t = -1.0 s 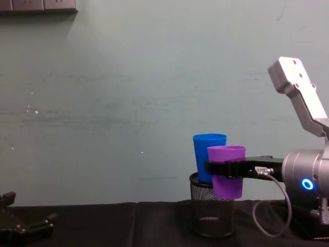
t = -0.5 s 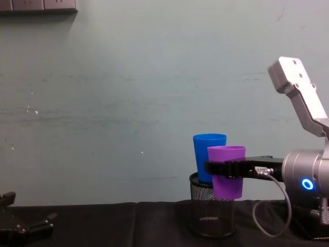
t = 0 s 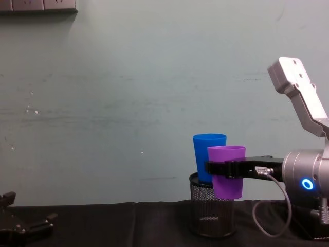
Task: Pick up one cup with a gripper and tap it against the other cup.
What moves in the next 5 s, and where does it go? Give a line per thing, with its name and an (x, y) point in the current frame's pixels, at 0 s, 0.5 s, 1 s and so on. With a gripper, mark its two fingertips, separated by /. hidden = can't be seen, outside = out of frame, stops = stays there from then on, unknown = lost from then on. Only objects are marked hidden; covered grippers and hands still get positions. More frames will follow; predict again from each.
purple plastic cup: (227, 172) (227, 172) (227, 172) (227, 172) (227, 172) (227, 172) (227, 172) (227, 172) (223, 203) (222, 233) (223, 245)
right gripper: (207, 167)/(228, 162) (207, 167)/(228, 162) (207, 167)/(228, 162) (207, 167)/(228, 162) (207, 167)/(228, 162) (207, 167)/(228, 162) (207, 167)/(228, 162) (207, 167)/(228, 162) (203, 208)/(226, 196) (201, 240)/(228, 230) (218, 219)/(256, 209)

